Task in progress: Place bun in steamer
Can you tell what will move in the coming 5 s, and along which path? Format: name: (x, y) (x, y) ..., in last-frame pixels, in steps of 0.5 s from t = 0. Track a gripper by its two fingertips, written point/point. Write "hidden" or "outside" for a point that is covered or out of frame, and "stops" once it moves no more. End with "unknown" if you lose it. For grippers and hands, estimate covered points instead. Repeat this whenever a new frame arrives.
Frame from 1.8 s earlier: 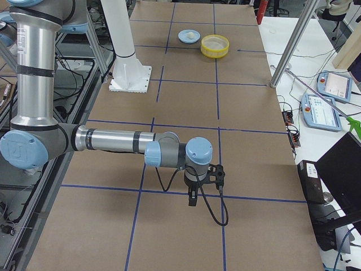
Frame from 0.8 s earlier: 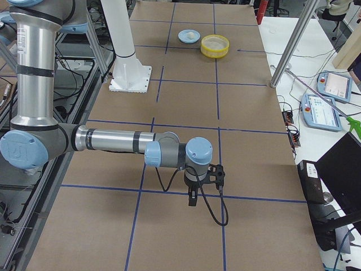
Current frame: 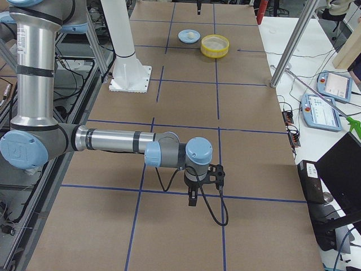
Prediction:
white bun: (191, 36) (191, 36) (191, 36) (191, 36) (191, 36) (191, 36) (191, 36) (191, 36) (191, 34) (193, 32) (198, 29)
robot's left gripper: (197, 18)/(197, 22) (192, 34)/(189, 39) (193, 35)/(188, 41) (193, 34)/(188, 40) (193, 35)/(188, 40) (192, 36)/(188, 41) (192, 36)/(188, 41) (192, 37)/(189, 41) (191, 37)/(189, 40) (192, 36)/(190, 39) (198, 27)/(197, 29)

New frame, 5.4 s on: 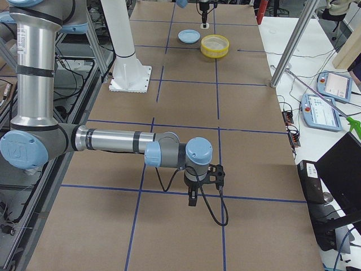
white bun: (205, 26) (208, 34) (211, 42) (213, 45) stops
robot's left gripper: (206, 30)/(206, 31) (211, 37)/(211, 39) (209, 45)/(210, 47) (211, 46)/(212, 48) (211, 47)/(212, 49) (210, 47)/(211, 51) (211, 41)/(213, 47) (213, 20)/(213, 25) (206, 0)/(204, 4) outside outside

